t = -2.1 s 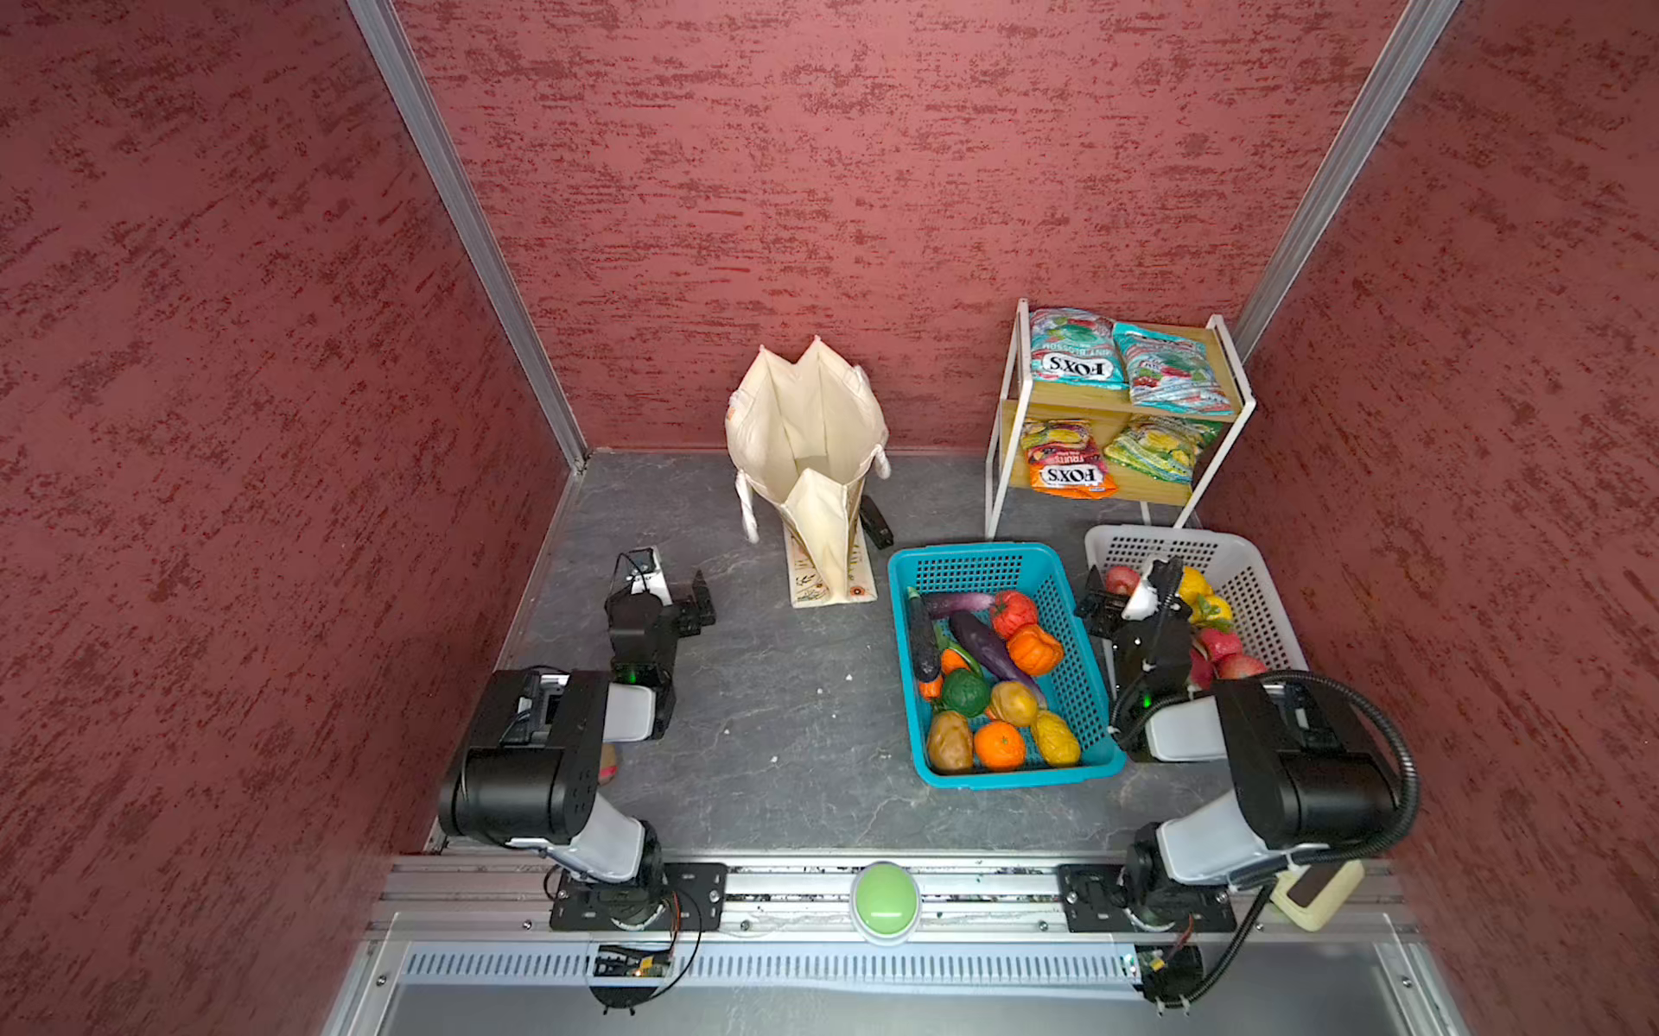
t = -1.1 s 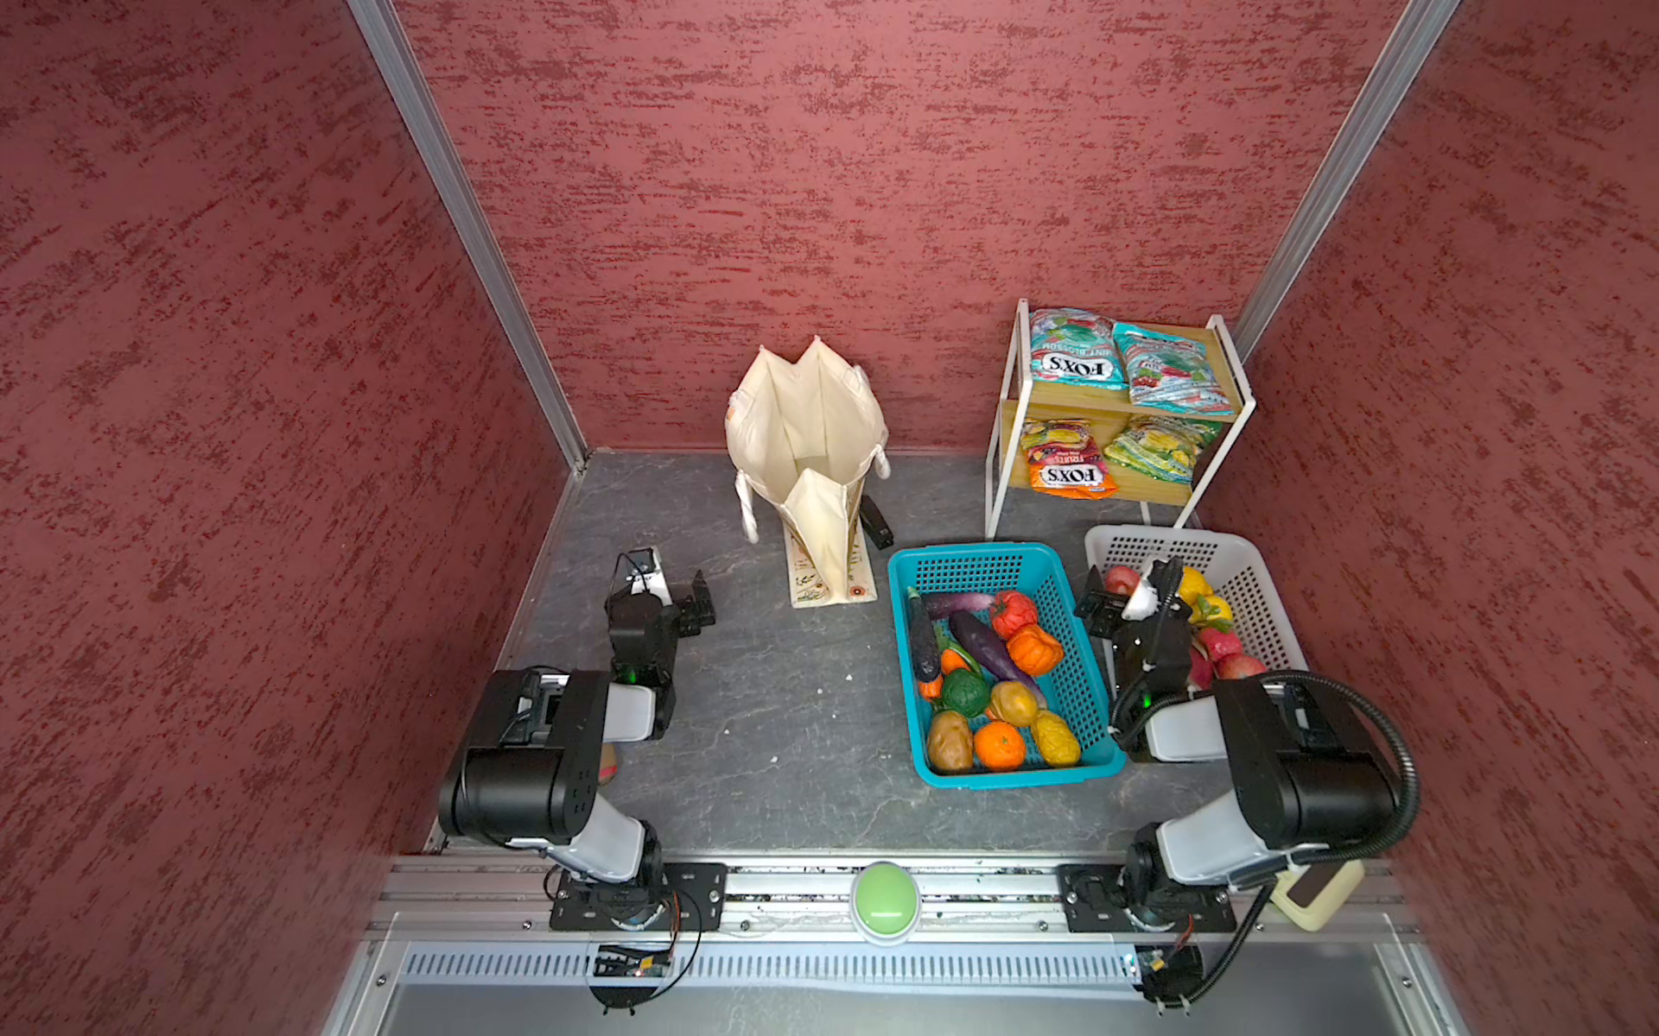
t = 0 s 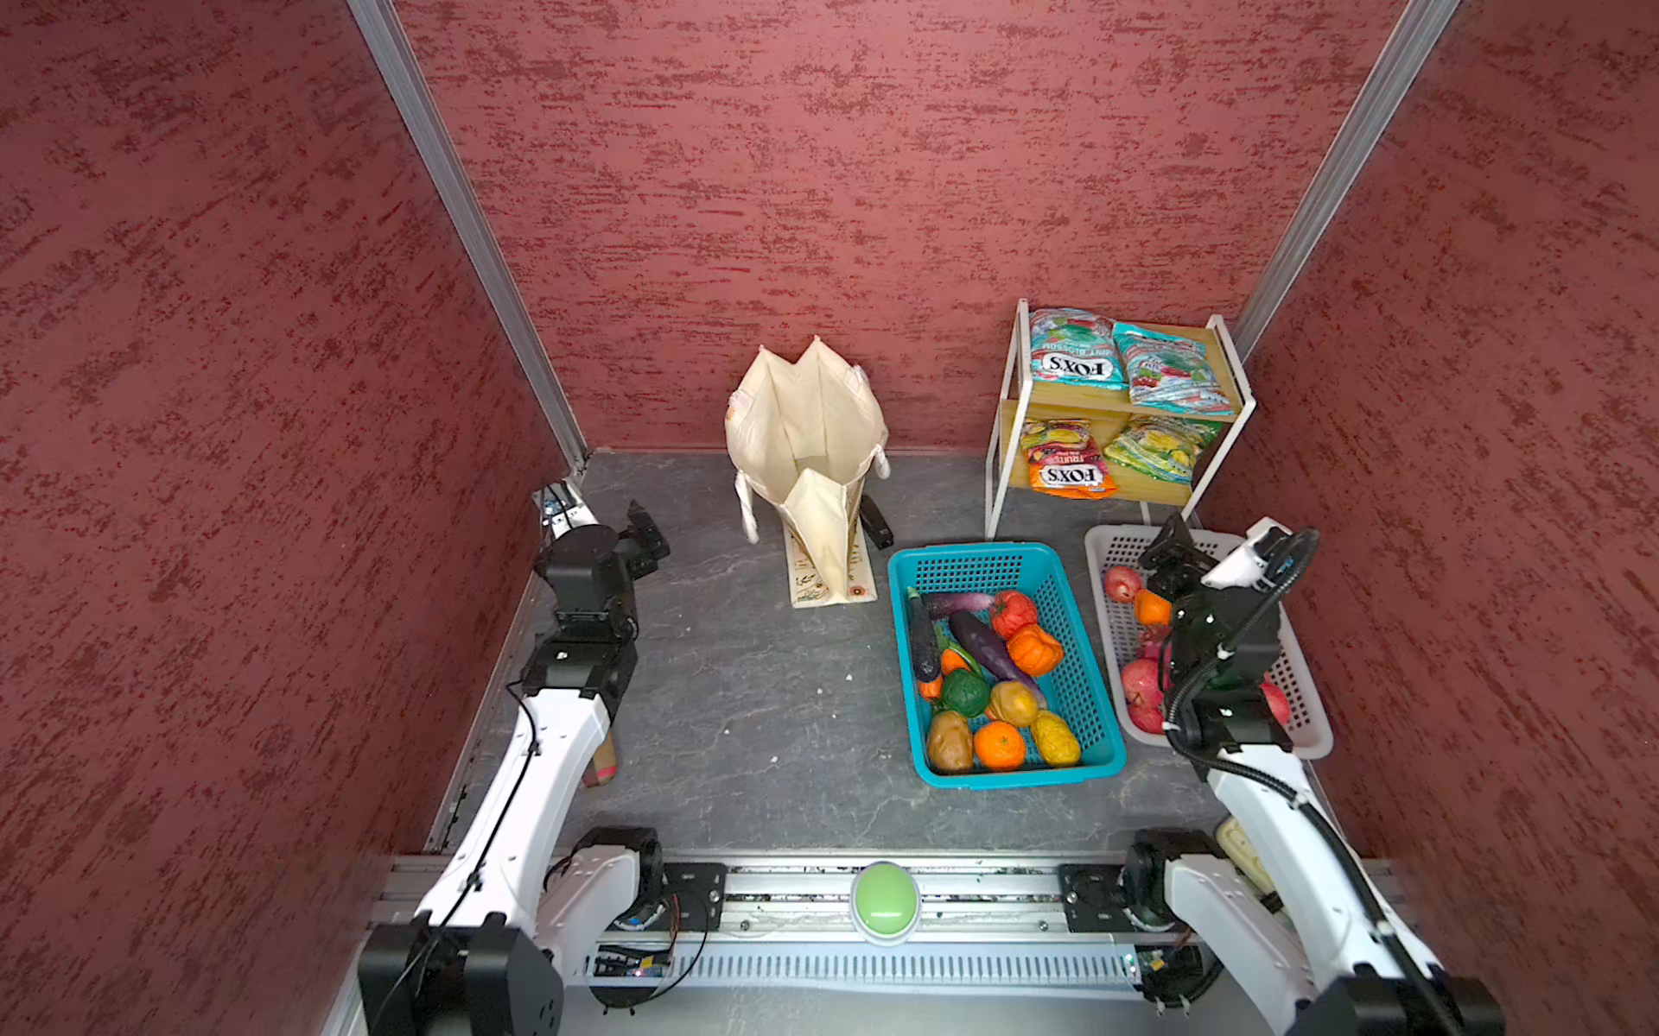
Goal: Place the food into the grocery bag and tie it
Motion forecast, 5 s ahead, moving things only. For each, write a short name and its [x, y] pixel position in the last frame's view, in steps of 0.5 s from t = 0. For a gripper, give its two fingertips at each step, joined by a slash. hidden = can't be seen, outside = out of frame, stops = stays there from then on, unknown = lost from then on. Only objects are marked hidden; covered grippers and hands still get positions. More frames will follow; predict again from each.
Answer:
cream grocery bag: [809, 461] [809, 461] [809, 461] [809, 461] [800, 461] [775, 463] [755, 490] [765, 538] [797, 562] [787, 603] [799, 601]
robot's left gripper: [569, 535]/[635, 505] [569, 508]/[629, 476] [682, 479]/[729, 449] [710, 453]/[748, 423] [738, 453]/[754, 439] [721, 448]/[722, 447] [596, 511]/[598, 511] [562, 524]/[565, 523] [682, 570]/[684, 570] [695, 584]/[697, 584] [687, 578]/[714, 571]
robot's right gripper: [1168, 516]/[1224, 547] [1074, 522]/[1117, 550] [942, 460]/[980, 479] [868, 396]/[908, 410] [861, 411]/[883, 416] [858, 414]/[858, 414] [916, 432]/[917, 432] [939, 467]/[940, 467] [914, 503]/[914, 504] [886, 550]/[887, 550] [890, 550]/[890, 550]

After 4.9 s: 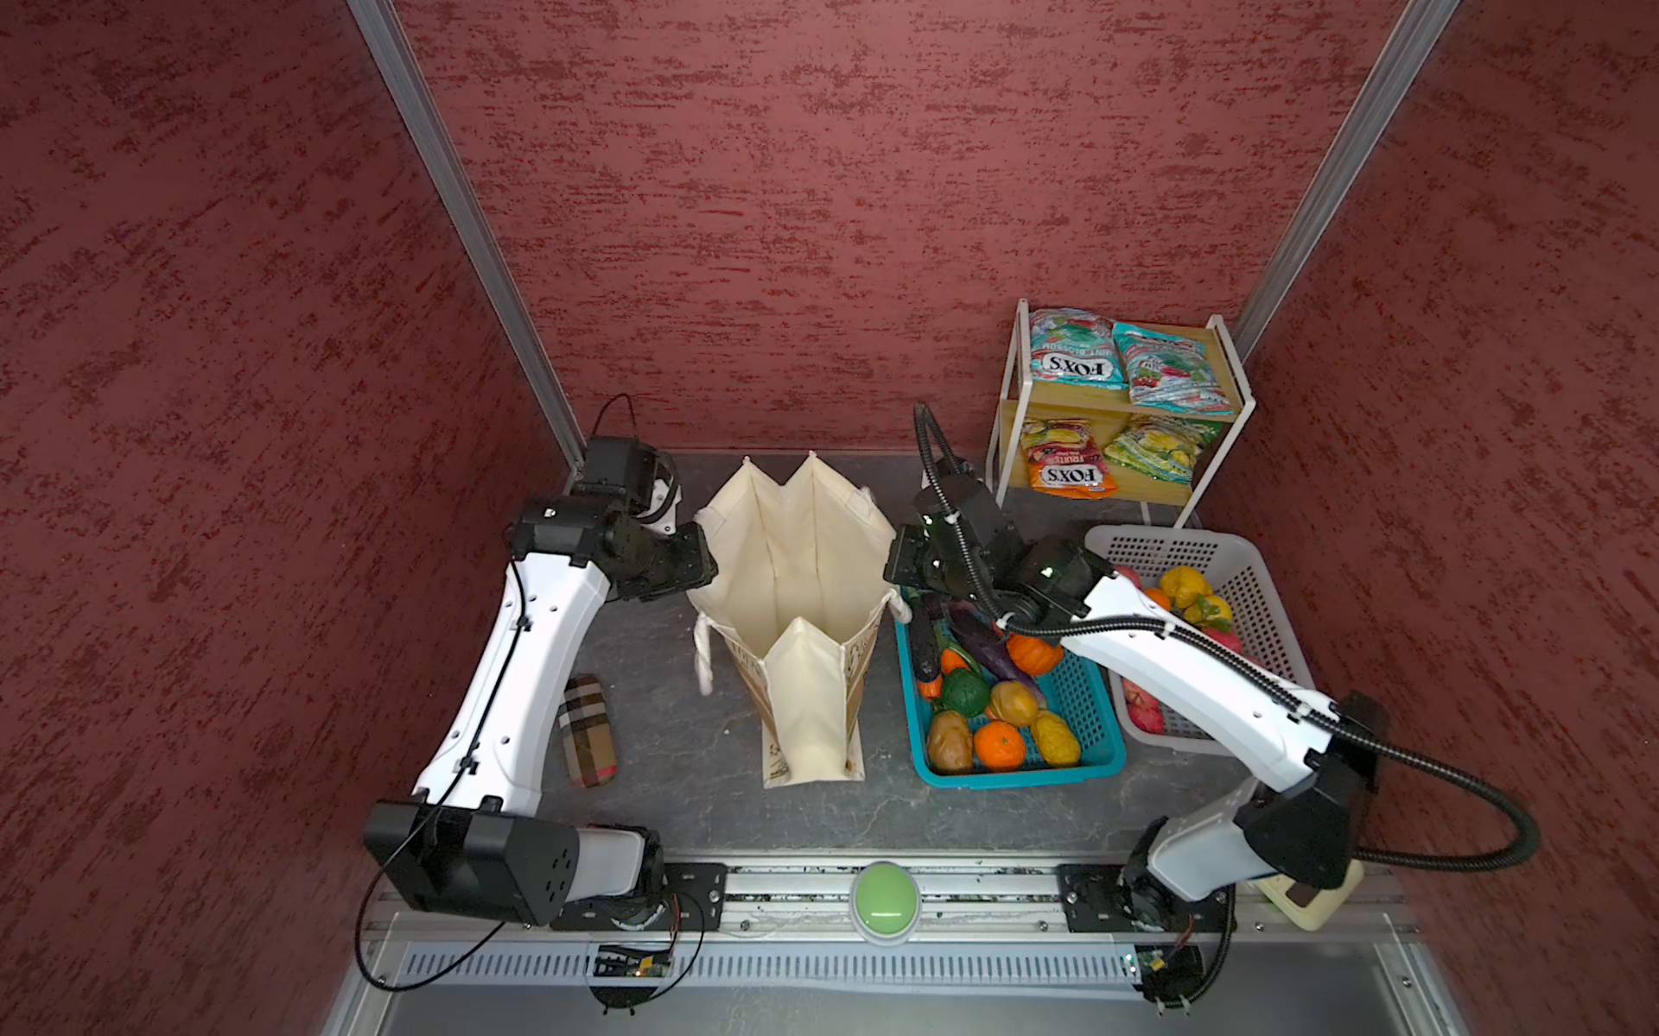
robot's right gripper: [891, 550]/[891, 550] [878, 548]/[899, 552] [867, 521]/[911, 530] [946, 511]/[994, 523] [981, 599]/[1028, 615] [1000, 667]/[1042, 691] [998, 675]/[1037, 706] [1001, 681]/[1046, 721] [1010, 664]/[1058, 716] [1001, 677]/[1048, 731] [992, 684]/[1032, 735]

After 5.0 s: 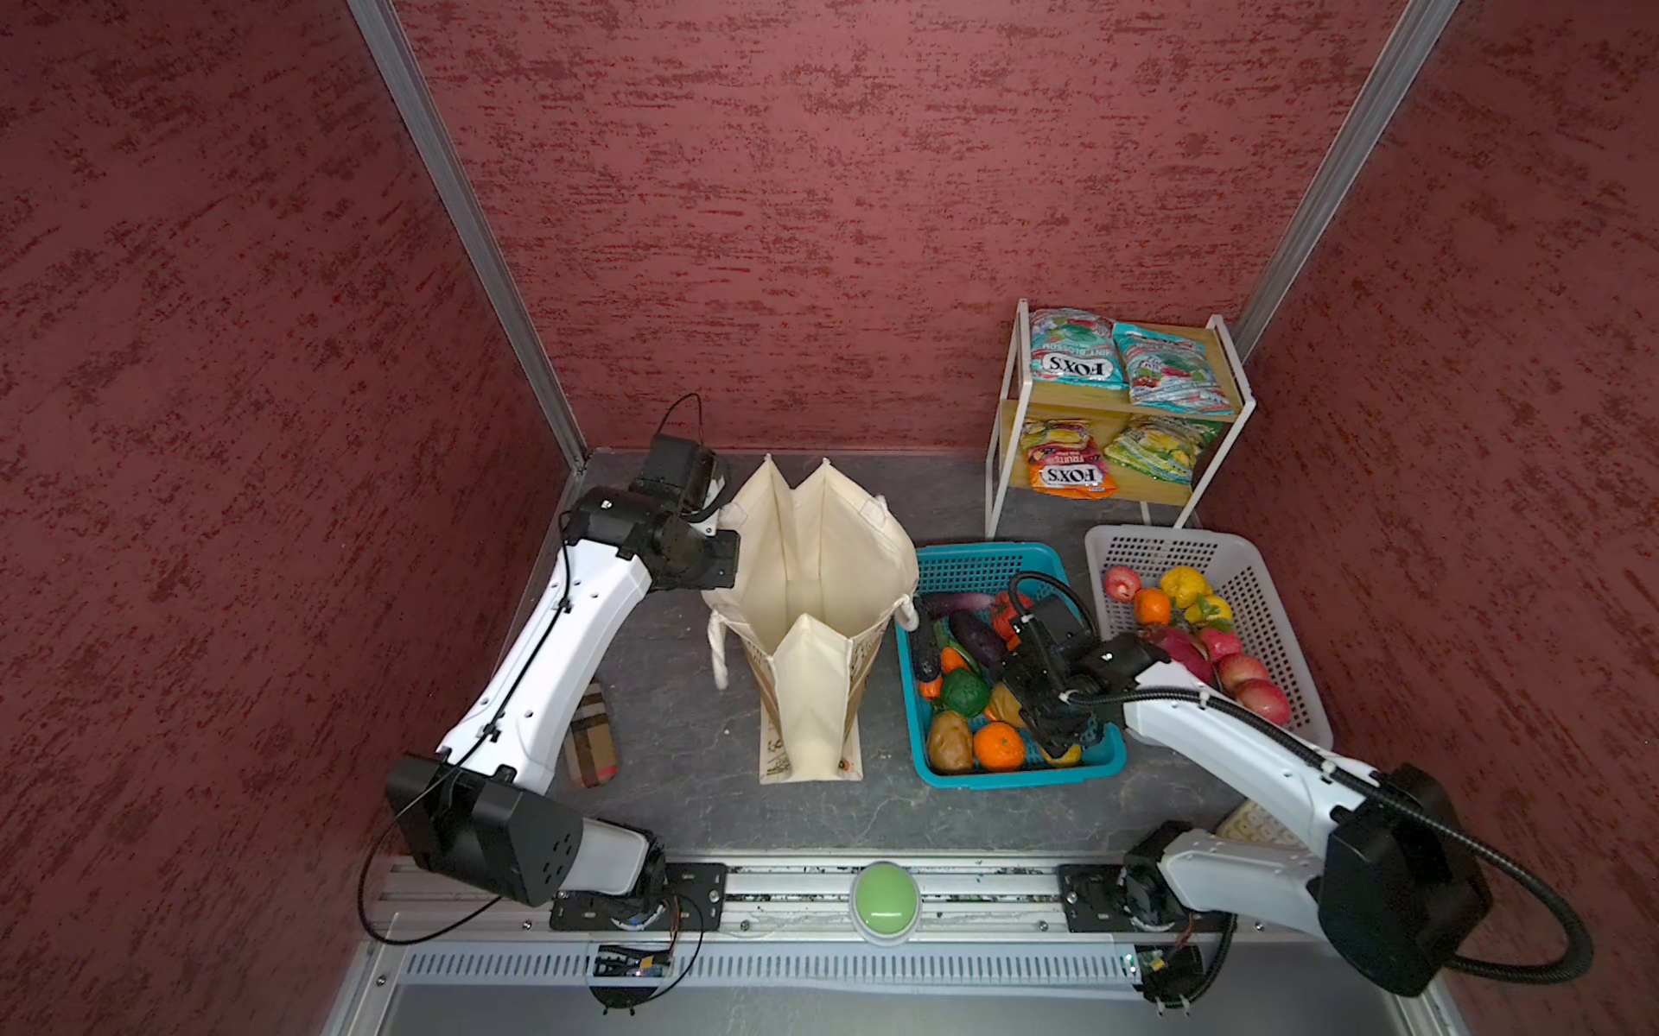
yellow-orange round fruit: [1013, 702] [1013, 702] [1024, 663] [1011, 552] [850, 502] [804, 552] hidden hidden hidden hidden hidden
robot's right gripper: [992, 684]/[1032, 735] [999, 688]/[1028, 729] [1013, 659]/[1039, 692] [1002, 551]/[1033, 576] [841, 506]/[878, 514] [793, 565]/[830, 563] [793, 592]/[830, 588] [795, 622]/[831, 617] [793, 646]/[833, 640] [779, 641]/[839, 631] [766, 555]/[833, 550]

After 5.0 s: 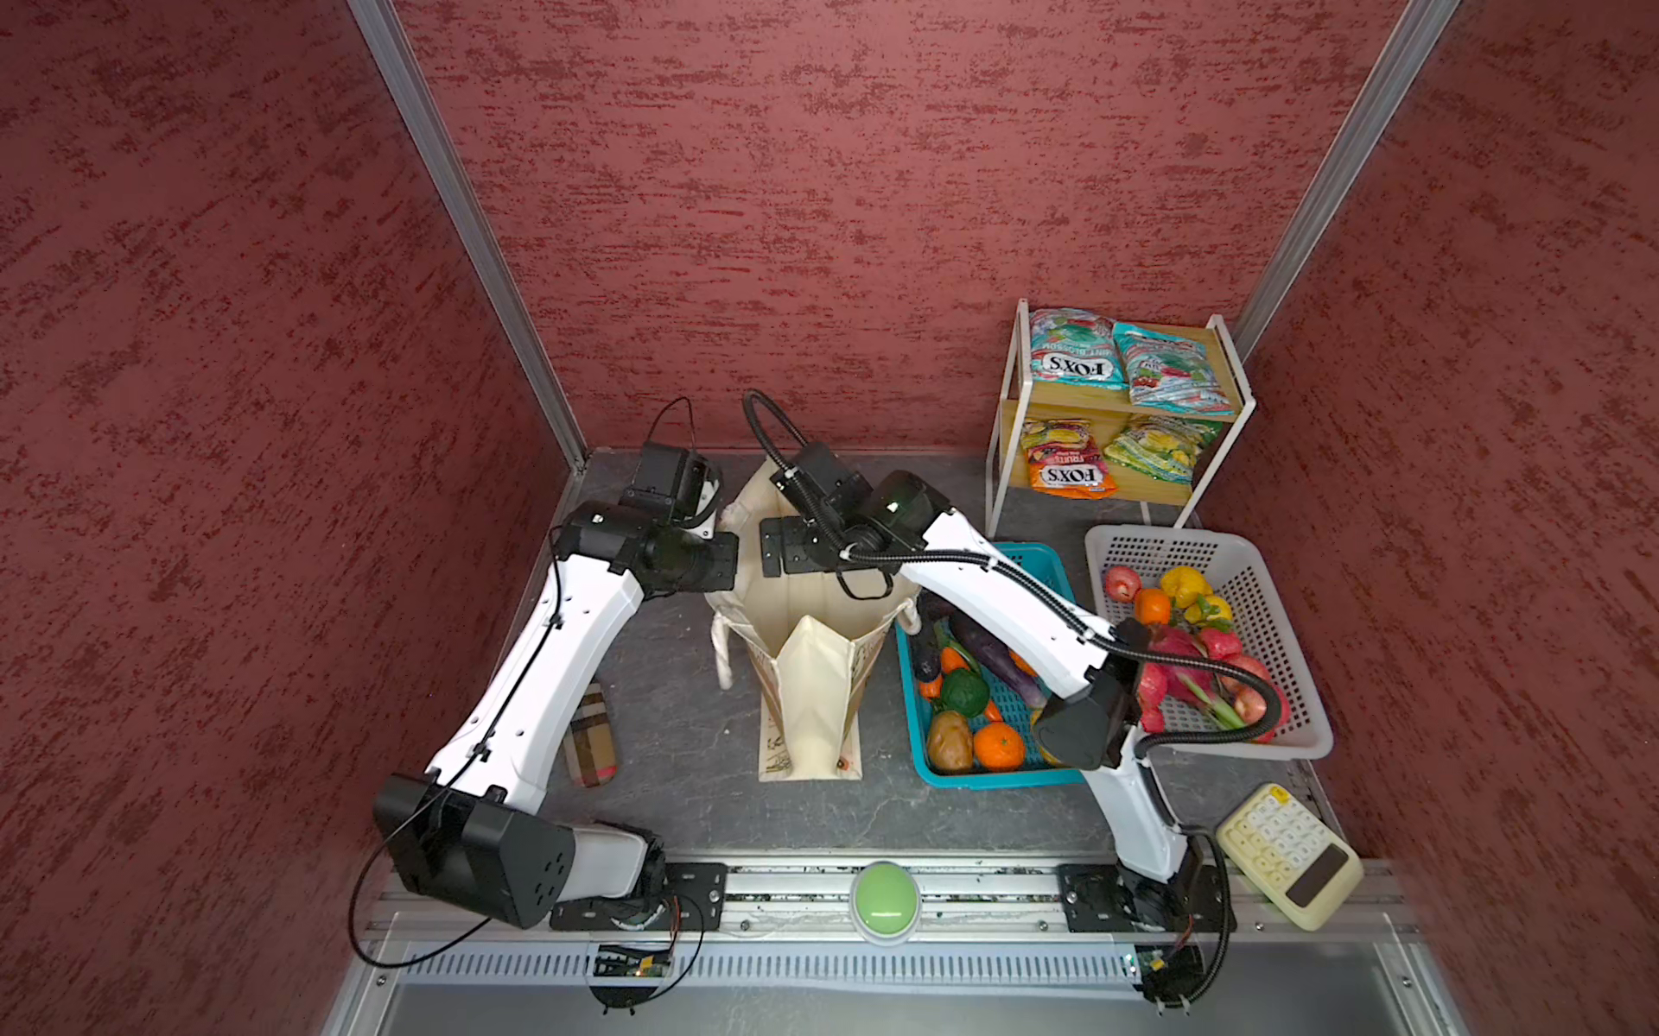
green avocado: [964, 692] [964, 692] [964, 692] [964, 692] [964, 692] [964, 692] [964, 692] [969, 684] [973, 650] [912, 626] [851, 601]
robot's right gripper: [766, 555]/[834, 550] [833, 473]/[909, 479] [973, 584]/[1039, 606] [964, 659]/[1016, 692] [949, 674]/[996, 705] [943, 677]/[988, 705] [944, 679]/[984, 704] [947, 680]/[983, 703] [974, 627]/[1011, 651] [952, 480]/[990, 505] [782, 539]/[826, 544]

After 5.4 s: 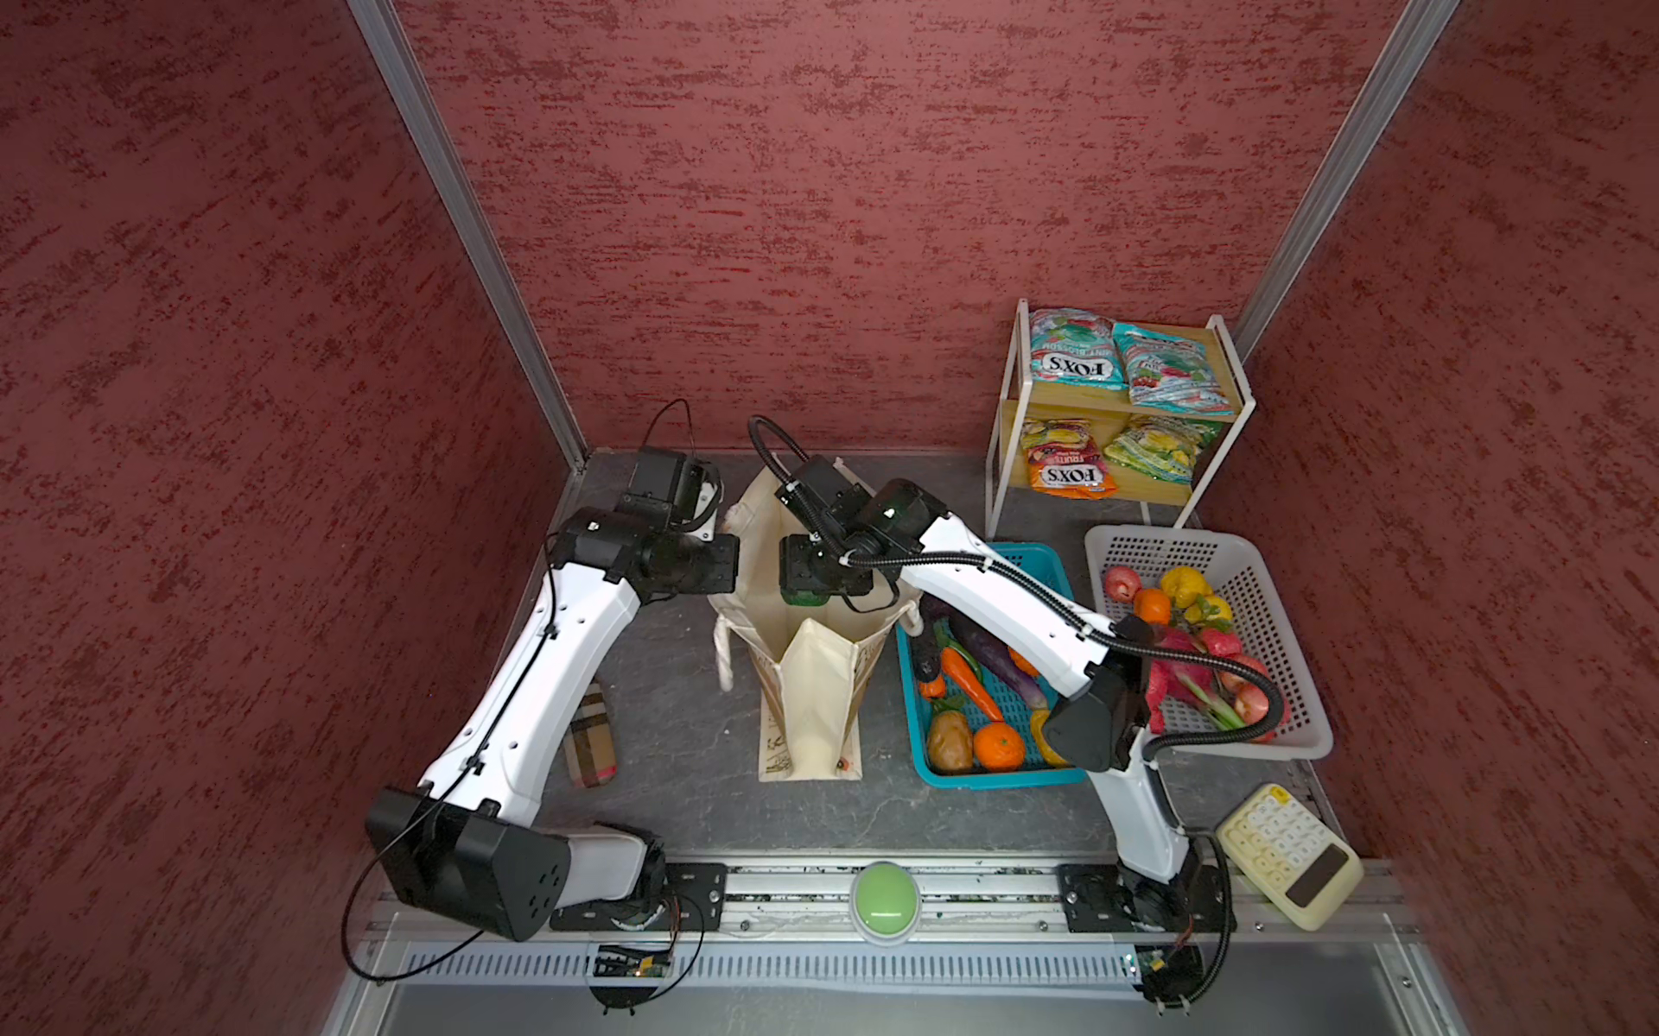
robot's right gripper: [783, 580]/[826, 581] [786, 616]/[828, 615] [788, 632]/[832, 630] [777, 631]/[838, 628] [767, 601]/[830, 599] [787, 498]/[858, 502] [927, 468]/[1008, 479] [1028, 512]/[1097, 537] [996, 582]/[1049, 601] [946, 623]/[986, 637] [921, 635]/[955, 649]

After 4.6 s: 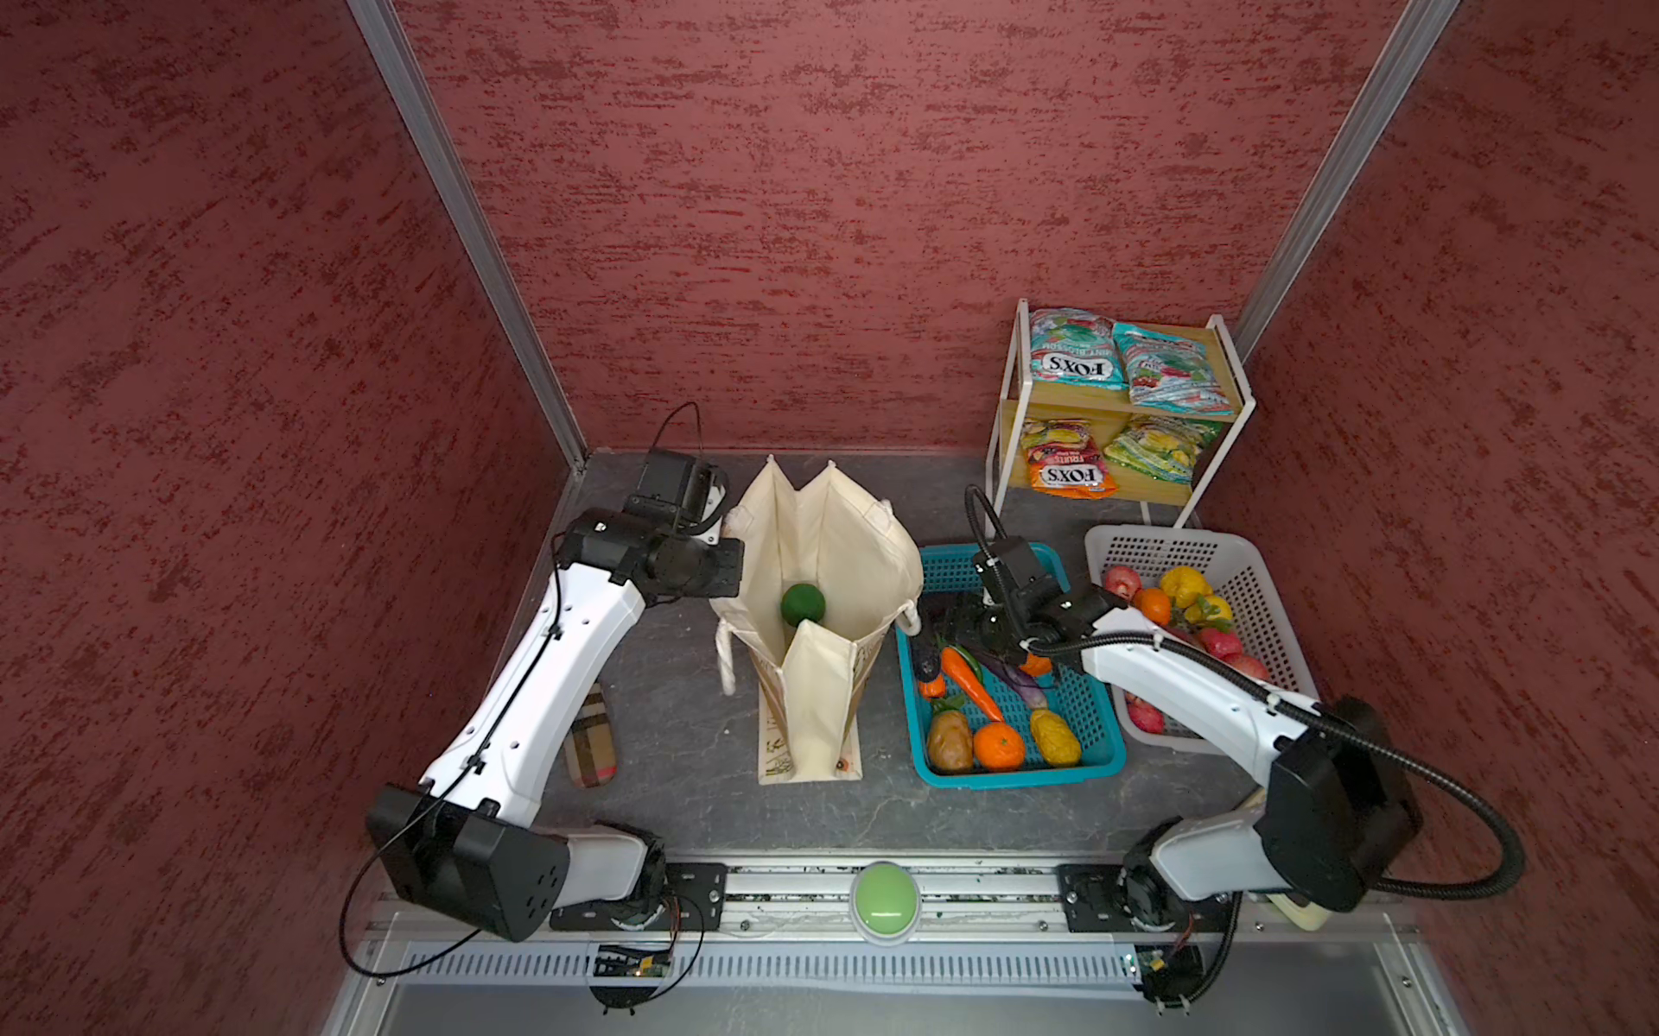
dark purple eggplant: [923, 637] [923, 637] [923, 637] [923, 637] [923, 637] [927, 622] [949, 529] [863, 495] [824, 536] [820, 567] [817, 583]
robot's right gripper: [937, 628]/[974, 642] [919, 637]/[951, 651] [912, 641]/[942, 654] [909, 641]/[937, 654] [909, 644]/[932, 655] [916, 634]/[936, 643] [939, 549]/[961, 558] [857, 494]/[879, 495] [815, 562]/[839, 556] [816, 587]/[839, 580] [806, 607]/[830, 599]

